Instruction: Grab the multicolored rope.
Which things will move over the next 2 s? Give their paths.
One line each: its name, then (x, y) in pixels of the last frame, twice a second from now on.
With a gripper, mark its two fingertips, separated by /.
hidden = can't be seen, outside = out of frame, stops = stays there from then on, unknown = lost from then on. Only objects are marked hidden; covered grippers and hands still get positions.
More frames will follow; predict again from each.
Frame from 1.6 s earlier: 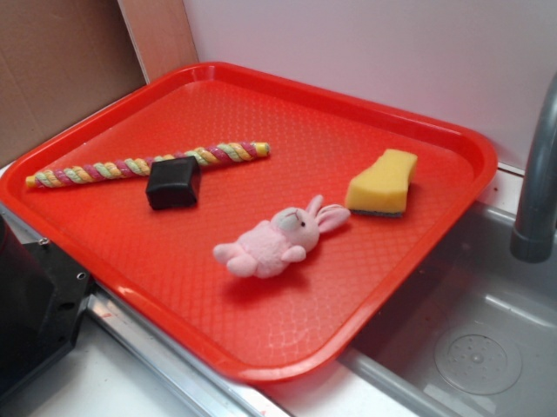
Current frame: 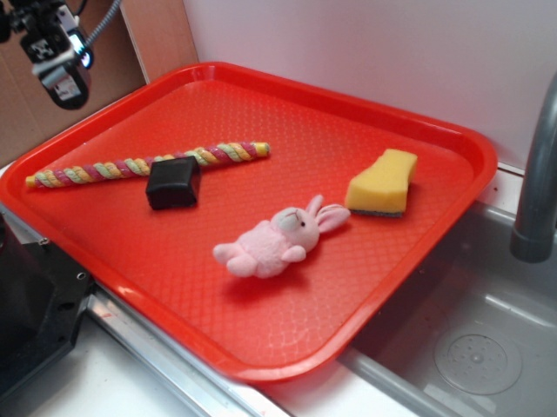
robot's right gripper: (94, 75)/(93, 103) (130, 126)/(125, 161) (135, 163)/(124, 198) (138, 169)/(133, 192) (133, 170)/(133, 186)

